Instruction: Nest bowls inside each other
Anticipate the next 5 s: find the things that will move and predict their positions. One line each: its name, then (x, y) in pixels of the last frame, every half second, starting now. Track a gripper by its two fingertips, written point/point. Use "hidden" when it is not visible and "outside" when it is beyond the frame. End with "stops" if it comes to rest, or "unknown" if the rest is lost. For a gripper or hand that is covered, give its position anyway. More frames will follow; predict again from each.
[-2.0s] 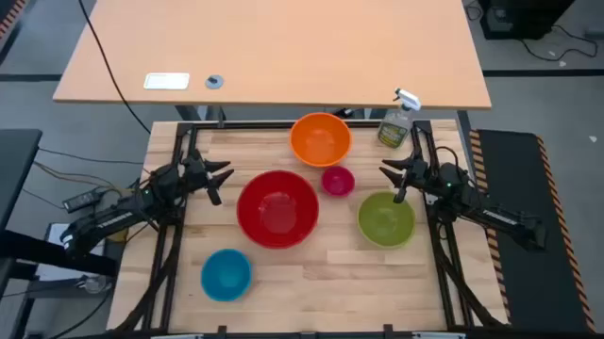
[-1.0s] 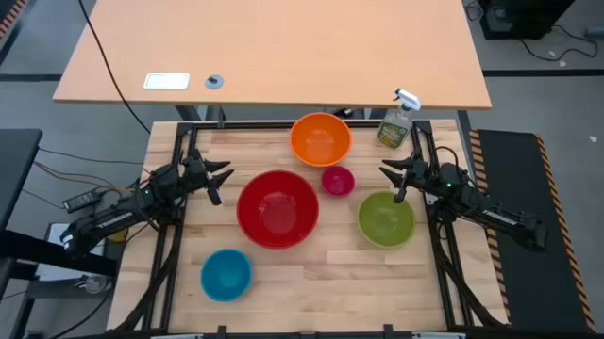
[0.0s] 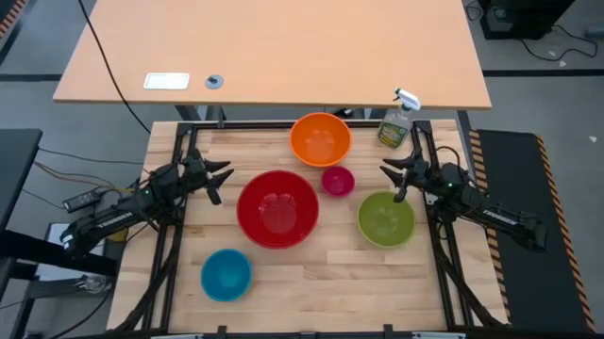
orange bowl: (320, 139) (320, 139) (320, 139) (320, 139) (320, 139) (320, 139) (323, 152) (309, 139) (296, 193) (285, 210) (281, 211)
small magenta bowl: (338, 182) (338, 182) (338, 182) (338, 182) (338, 182) (338, 182) (345, 192) stops
robot's left gripper: (230, 162)/(233, 169) (215, 147)/(215, 152) (214, 145)/(211, 148) (224, 138)/(226, 141) (235, 137)/(241, 139) (230, 135)/(236, 135) (230, 140)/(237, 140) (229, 133)/(235, 135) (224, 129)/(231, 130) (229, 132)/(235, 133) (242, 165)/(245, 168)
robot's right gripper: (380, 166)/(383, 160) (416, 138)/(415, 135) (414, 132)/(412, 131) (373, 131)/(376, 131) (350, 145)/(360, 143) (340, 144)/(351, 144) (343, 143)/(345, 143) (322, 136)/(322, 137) (303, 164)/(304, 163) (294, 173)/(298, 164) (366, 195)/(371, 183)

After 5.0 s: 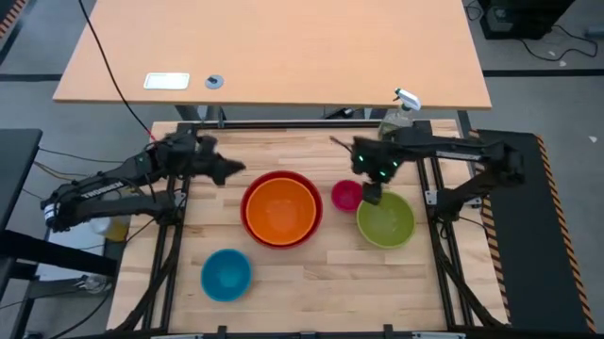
orange bowl: (281, 211) (281, 211) (281, 211) (281, 211) (283, 212) (285, 213) (291, 215) stops
green bowl: (386, 219) (386, 219) (384, 225) (364, 218) (333, 214) (300, 212) (294, 213) stops
robot's left gripper: (242, 165)/(245, 168) (243, 173)/(247, 177) (244, 173)/(248, 176) (252, 168)/(255, 171) (252, 168)/(255, 171) (248, 163)/(252, 167) (236, 175)/(241, 179) (237, 175)/(241, 178) (236, 185)/(241, 190) (214, 233)/(218, 240) (218, 245)/(221, 254)
robot's right gripper: (366, 195)/(371, 183) (386, 206)/(391, 195) (390, 205)/(391, 204) (370, 199)/(370, 199) (337, 203)/(337, 202) (301, 197)/(302, 197) (298, 186)/(301, 179) (332, 167)/(335, 159) (349, 181)/(352, 170) (342, 167)/(346, 156) (338, 174)/(341, 162)

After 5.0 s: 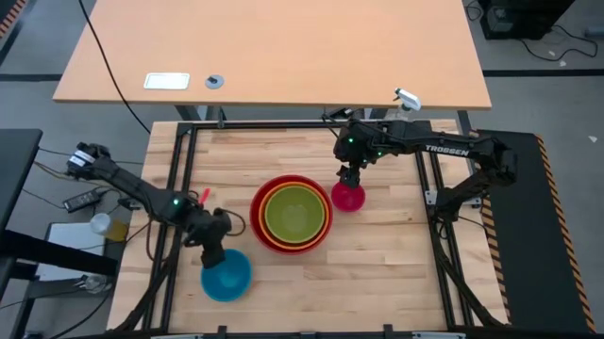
blue bowl: (226, 275) (226, 274) (227, 273) (257, 247) (287, 220) (294, 214) stops
small magenta bowl: (348, 196) (348, 196) (348, 196) (348, 196) (348, 196) (348, 196) (348, 196) (352, 198) (348, 186) (332, 191) (313, 202)
robot's left gripper: (218, 245)/(221, 254) (216, 248)/(219, 256) (219, 251)/(220, 252) (252, 212)/(252, 213) (280, 196)/(281, 196) (283, 189)/(287, 196) (267, 172)/(272, 180) (247, 169)/(250, 172) (244, 163)/(247, 166) stops
robot's right gripper: (338, 174)/(341, 162) (338, 174)/(341, 162) (337, 174)/(341, 162) (344, 164)/(348, 153) (352, 170)/(357, 160) (354, 182)/(358, 173) (354, 189)/(357, 180) (357, 189)/(357, 188) (355, 170)/(355, 169) (303, 185)/(303, 184) (300, 196)/(301, 190)

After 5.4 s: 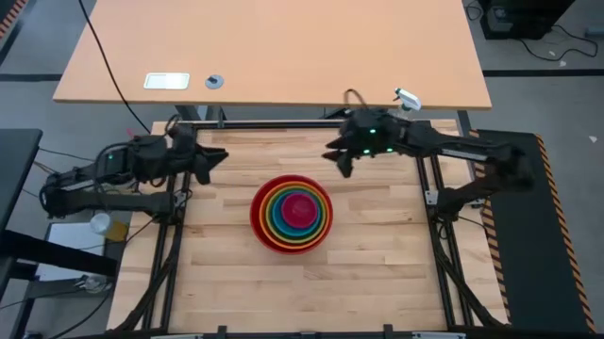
robot's left gripper: (225, 150)/(229, 154) (227, 141)/(230, 145) (226, 146)/(228, 149) (225, 147)/(227, 151) (222, 147)/(223, 152) (225, 145)/(225, 145) (227, 154)/(227, 154) (226, 161)/(226, 161) (228, 168)/(228, 168) stops
robot's right gripper: (321, 155)/(324, 147) (319, 183)/(321, 176) (304, 199)/(304, 191) (307, 176)/(308, 167) (336, 152)/(339, 144) (375, 148)/(376, 145) (381, 158)/(381, 156) stops

